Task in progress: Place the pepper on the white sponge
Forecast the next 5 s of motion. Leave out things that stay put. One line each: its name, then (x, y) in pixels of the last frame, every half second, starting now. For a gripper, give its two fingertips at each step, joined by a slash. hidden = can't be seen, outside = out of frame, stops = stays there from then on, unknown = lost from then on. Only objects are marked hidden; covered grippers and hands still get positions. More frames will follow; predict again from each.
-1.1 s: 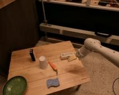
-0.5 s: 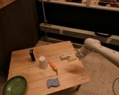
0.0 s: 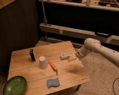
white cup: (43, 63) (43, 63) (43, 63) (43, 63) (43, 63) (43, 63) (43, 63) (43, 63) (43, 63) (43, 63) (41, 64)
robot's right gripper: (69, 60)/(78, 59) (69, 60)/(78, 59) (68, 60)/(77, 58) (62, 61)/(70, 56) (56, 62)/(64, 55) (53, 64)/(61, 57) (50, 65)/(58, 58) (49, 67)/(57, 60) (50, 70)/(57, 63) (52, 69)/(55, 66) (52, 69)/(53, 68)

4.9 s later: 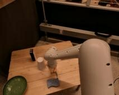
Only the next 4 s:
orange toy carrot: (52, 68) (54, 66) (55, 68) (57, 70) (58, 72) (52, 76) (51, 79) (52, 80) (53, 81)
robot's right gripper: (53, 69)/(53, 68) (56, 67)/(56, 66) (62, 65)/(62, 65) (65, 69)/(65, 68) (62, 72)/(62, 71) (56, 76)/(57, 75) (54, 82)/(55, 76) (54, 86)/(56, 74) (53, 85)/(55, 73)

